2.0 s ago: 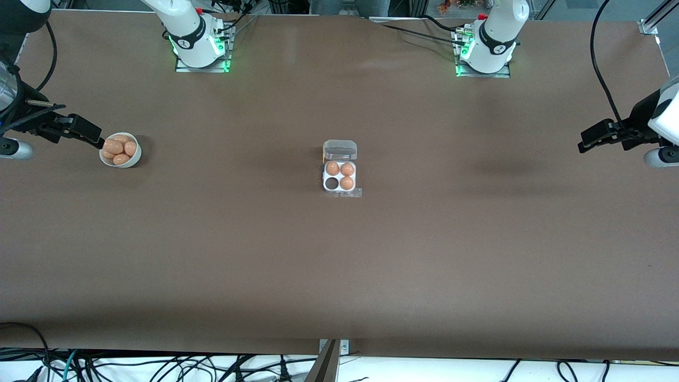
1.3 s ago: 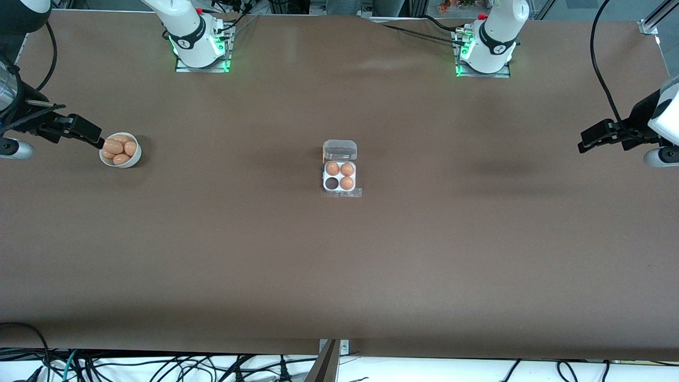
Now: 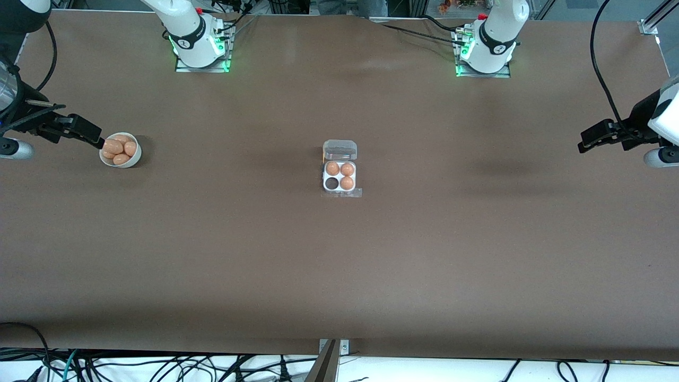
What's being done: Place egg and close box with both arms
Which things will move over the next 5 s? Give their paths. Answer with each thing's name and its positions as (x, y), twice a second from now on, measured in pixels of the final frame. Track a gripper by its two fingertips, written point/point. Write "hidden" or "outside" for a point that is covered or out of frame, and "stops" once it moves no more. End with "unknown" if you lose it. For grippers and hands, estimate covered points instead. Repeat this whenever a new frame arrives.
robot's right gripper: (60, 140)/(100, 145) (57, 140)/(98, 145) (30, 150)/(70, 147) (50, 157)/(82, 152) (78, 152)/(103, 145) (88, 147)/(111, 141) (98, 148)/(119, 142) (103, 148)/(119, 144) (108, 147)/(118, 144) (108, 147)/(118, 144) (103, 153)/(113, 150)

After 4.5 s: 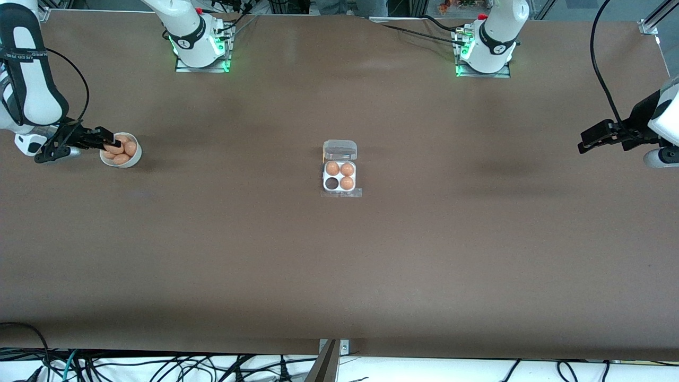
brown egg: (114, 146) (118, 158) (142, 172) (209, 180) (277, 177) (319, 180) hidden hidden hidden (332, 183) (332, 183)
robot's left gripper: (580, 150)/(621, 147) (580, 150)/(621, 147) (581, 150)/(621, 147) (581, 150)/(621, 147) (582, 150)/(623, 147) (582, 150)/(623, 147) (580, 150)/(621, 148) (579, 151)/(619, 148) (576, 151)/(616, 149) (547, 153)/(582, 150) (486, 144)/(499, 142)
robot's right gripper: (108, 147)/(118, 144) (103, 153)/(113, 150) (132, 174)/(144, 172) (199, 177)/(214, 178) (277, 172)/(291, 177) (313, 173)/(326, 178) (326, 172)/(339, 177) (326, 173)/(340, 179) (321, 174)/(347, 184) (295, 196)/(322, 207) (247, 209)/(277, 218)

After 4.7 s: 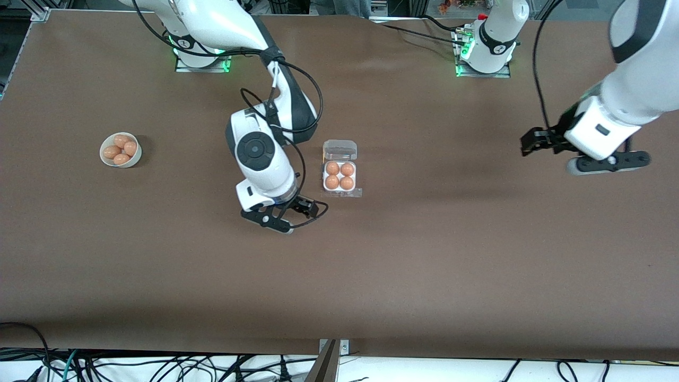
robot's left gripper: (520, 152)/(549, 149) (459, 138)/(467, 137) (405, 122)/(405, 122) (373, 115)/(374, 115) (357, 110)/(358, 110) (346, 114)/(346, 114) (339, 117)/(339, 117) (342, 129)/(343, 129) (341, 142)/(341, 142) (345, 157)/(345, 157) (371, 186)/(392, 182)
robot's right gripper: (278, 205)/(307, 215) (207, 210)/(239, 217) (115, 174)/(153, 179) (46, 122)/(87, 131) (52, 131)/(91, 139) (50, 130)/(88, 139) (42, 130)/(82, 139) (47, 133)/(86, 142) stops

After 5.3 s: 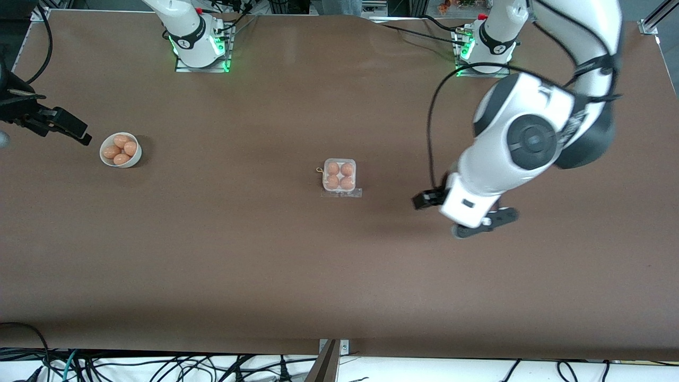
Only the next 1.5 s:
robot's left gripper: (422, 205)/(456, 194) (495, 214)/(532, 199) (554, 190)/(597, 182) (586, 159)/(627, 154)

